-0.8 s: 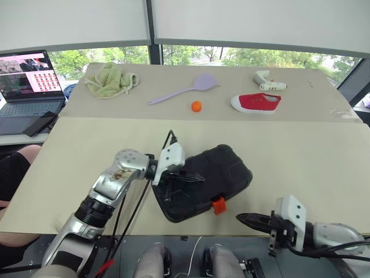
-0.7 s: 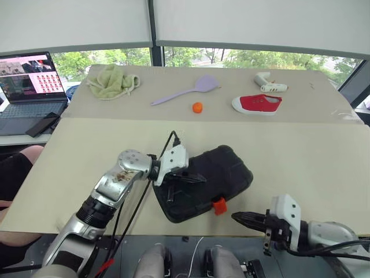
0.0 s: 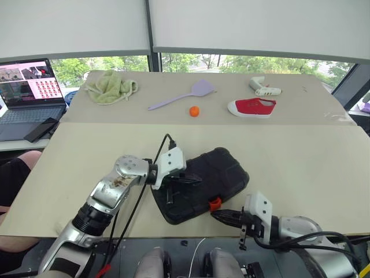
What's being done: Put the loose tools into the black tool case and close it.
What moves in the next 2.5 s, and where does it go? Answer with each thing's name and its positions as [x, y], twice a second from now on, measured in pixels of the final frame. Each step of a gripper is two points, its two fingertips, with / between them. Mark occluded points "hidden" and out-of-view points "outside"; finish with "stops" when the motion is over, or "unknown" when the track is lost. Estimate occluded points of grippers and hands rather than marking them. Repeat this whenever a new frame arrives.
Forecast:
black tool case: [199, 185] [199, 185] [198, 185] [194, 183] [191, 182] [189, 182]
left gripper: [202, 182]/[201, 180] [201, 182]/[200, 180] [199, 181]/[199, 179] [198, 181]/[197, 179] [196, 182]/[196, 180] [191, 181]/[191, 178]
right gripper: [210, 214]/[212, 213] [209, 214]/[210, 213] [213, 209]/[214, 207] [210, 206]/[211, 204] [208, 202]/[209, 200] [215, 198]/[216, 197]

